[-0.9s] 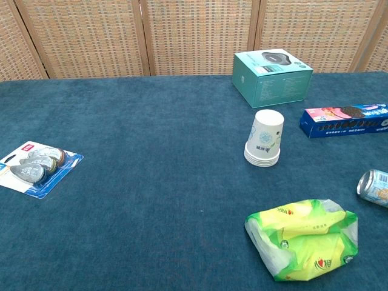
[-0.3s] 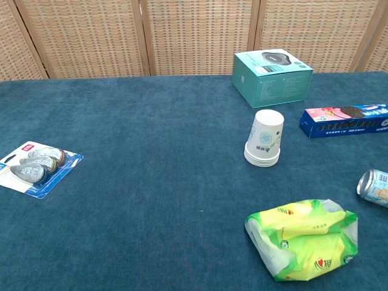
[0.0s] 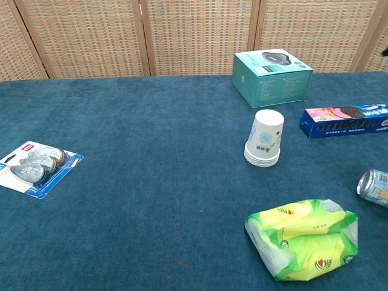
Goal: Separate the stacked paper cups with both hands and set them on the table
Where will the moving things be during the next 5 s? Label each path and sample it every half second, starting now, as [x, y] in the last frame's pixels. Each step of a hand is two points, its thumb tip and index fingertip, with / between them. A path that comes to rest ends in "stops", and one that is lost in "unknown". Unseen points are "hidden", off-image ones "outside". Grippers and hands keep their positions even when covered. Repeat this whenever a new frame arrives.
single white paper cup: [265, 135] [265, 135] [265, 135] [263, 135] [255, 93] [214, 99] [201, 77] [204, 72] [210, 71] [214, 68] [218, 67]
stack of white paper cups: [264, 140] [264, 140] [264, 140] [262, 140] [251, 99] [207, 105] [193, 79] [196, 74] [202, 72] [206, 69] [209, 68]
left robot hand: outside outside outside outside outside [41, 78]/[36, 0] [96, 84]/[113, 19] [155, 72]/[173, 24] [174, 61]/[190, 31] [180, 54]/[191, 41] [184, 53]/[192, 45]
right robot hand: [387, 103]/[382, 54] [300, 133]/[265, 84] [266, 141]/[244, 110] [262, 139]/[251, 121] [256, 91]/[250, 74] [214, 88]/[213, 79] [204, 59]/[211, 64] [208, 51]/[217, 62] [215, 51]/[223, 62] [219, 52]/[226, 62] [222, 52]/[230, 61]

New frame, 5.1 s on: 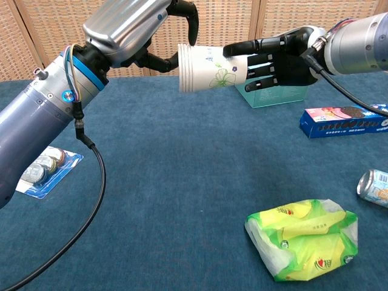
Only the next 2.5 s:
single white paper cup: [218, 67] [238, 64] [272, 76] [302, 110] [312, 130] [312, 135]
stack of white paper cups: [210, 68] [174, 61] [128, 69] [99, 116] [100, 137] [106, 139]
left robot hand: [184, 53]/[192, 45] [154, 42]/[164, 34] [114, 48]/[125, 41] [96, 96]/[104, 93] [93, 115]/[118, 84] outside
right robot hand: [223, 52]/[230, 61] [250, 50]/[255, 58] [283, 61]/[286, 64] [308, 106]/[301, 94] [328, 126]/[298, 86] outside

